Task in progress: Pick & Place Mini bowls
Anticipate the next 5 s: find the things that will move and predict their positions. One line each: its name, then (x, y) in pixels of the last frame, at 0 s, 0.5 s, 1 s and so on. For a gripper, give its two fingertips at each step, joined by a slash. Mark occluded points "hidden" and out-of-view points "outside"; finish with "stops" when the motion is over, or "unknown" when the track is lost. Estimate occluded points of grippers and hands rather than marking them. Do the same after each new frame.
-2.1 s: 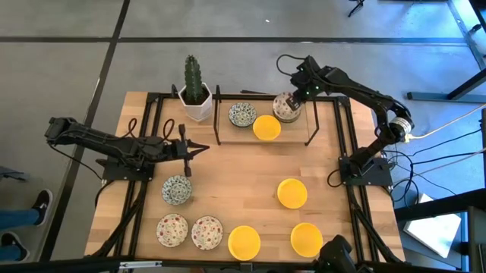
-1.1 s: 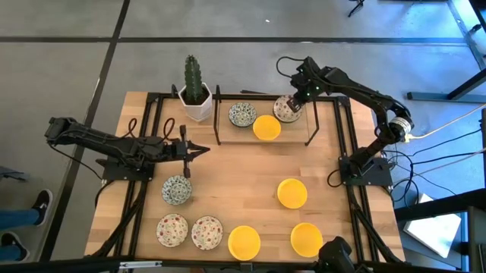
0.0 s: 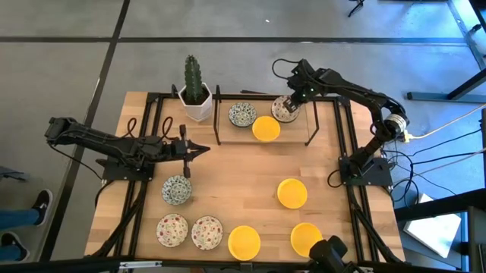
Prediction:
robot's left gripper: (210, 148)/(210, 148) (210, 148)/(210, 148) (210, 148)/(210, 148) (210, 148)/(210, 149) (210, 145)/(210, 145) (211, 153)/(211, 153) (211, 145)/(211, 146) (208, 147)/(208, 147) (208, 147)/(208, 147) (197, 144)/(197, 144) (194, 154)/(195, 156)
robot's right gripper: (292, 100)/(293, 100) (293, 103)/(297, 100) (296, 93)/(300, 88) (327, 107)/(327, 106) (319, 144)/(319, 144) (304, 156)/(304, 156) (301, 162)/(301, 162) (302, 157)/(302, 156) stops

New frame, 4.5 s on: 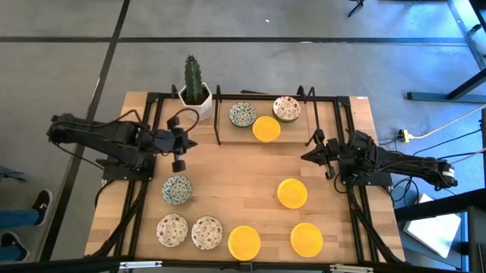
yellow mini bowl: (292, 193) (292, 193) (292, 193) (292, 193) (292, 193) (292, 193) (292, 193) (292, 193) (291, 187) (282, 161) (273, 134)
robot's left gripper: (197, 144)/(197, 144) (194, 154)/(195, 156) (201, 156)/(201, 161) (198, 147)/(198, 147) (205, 149)/(205, 150) stops
robot's right gripper: (300, 158)/(300, 158) (300, 159)/(299, 158) (300, 160)/(300, 160) (302, 167)/(302, 167) (303, 171)/(303, 170) (300, 182)/(301, 177) (295, 186)/(302, 175) (293, 187)/(298, 178) (292, 183)/(292, 182) (272, 147)/(272, 147) (275, 112)/(275, 112)

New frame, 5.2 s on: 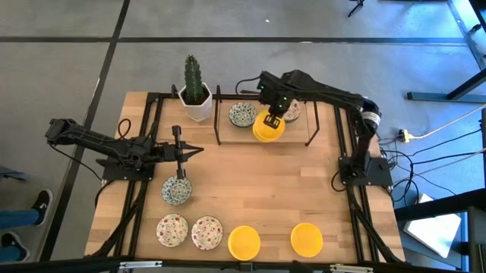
robot's right gripper: (273, 115)/(273, 115) (270, 117)/(270, 116) (270, 118)/(270, 118) (270, 117)/(272, 112) (256, 106)/(258, 100) (281, 150)/(281, 150) (275, 163)/(275, 163) (266, 157)/(266, 157) (262, 154)/(262, 154) (263, 146)/(263, 146) (262, 152)/(262, 152)

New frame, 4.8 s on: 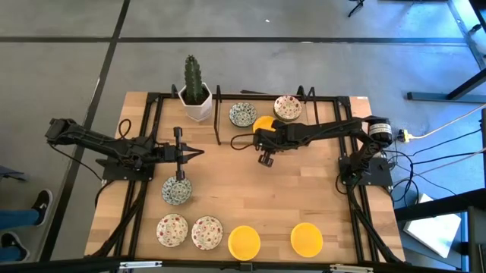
yellow mini bowl: (244, 243) (244, 243) (244, 243) (244, 243) (244, 243) (244, 243) (244, 243) (244, 243) (243, 241) (242, 235) (246, 212)
robot's left gripper: (204, 152)/(204, 152) (204, 152)/(204, 152) (204, 151)/(204, 151) (203, 149)/(203, 149) (212, 172)/(212, 172) (245, 204)/(245, 204) (250, 220)/(249, 225) (240, 220)/(241, 232) (239, 218)/(240, 229) (242, 219)/(242, 220) (248, 205)/(248, 205)
robot's right gripper: (264, 144)/(264, 144) (261, 157)/(261, 157) (289, 182)/(289, 181) (305, 169)/(305, 169) (297, 172)/(296, 172) stops

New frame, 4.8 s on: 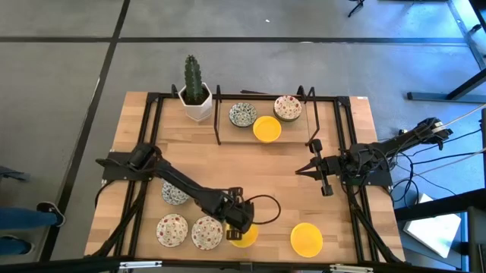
yellow mini bowl: (242, 231) (251, 184) (260, 138) (265, 120) stops
robot's left gripper: (244, 215)/(244, 215) (248, 166)/(248, 166) (262, 116)/(262, 116) (269, 109)/(269, 109) (271, 110)/(271, 110) (268, 112)/(268, 112) (267, 111)/(267, 111) (267, 110)/(267, 110) (266, 108)/(266, 108) (266, 111)/(266, 112) (266, 112)/(266, 112)
robot's right gripper: (297, 174)/(296, 173) (296, 176)/(296, 175) (296, 172)/(296, 171) (303, 155)/(304, 154) (302, 157)/(302, 155) (302, 157)/(302, 156) (300, 158)/(301, 157) stops

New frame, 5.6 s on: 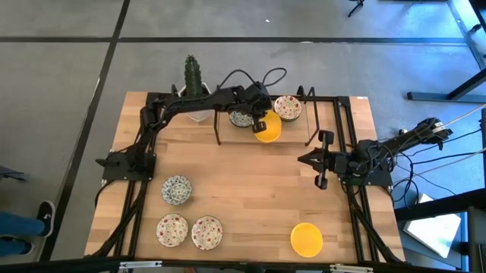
robot's left gripper: (266, 113)/(266, 113) (265, 114)/(265, 114) (266, 114)/(266, 117) (268, 111)/(269, 117) (273, 107)/(273, 109) (268, 109)/(268, 109) (269, 109)/(269, 109) (266, 109)/(266, 109) (270, 112)/(270, 112) (254, 128)/(254, 128) (205, 133)/(205, 133)

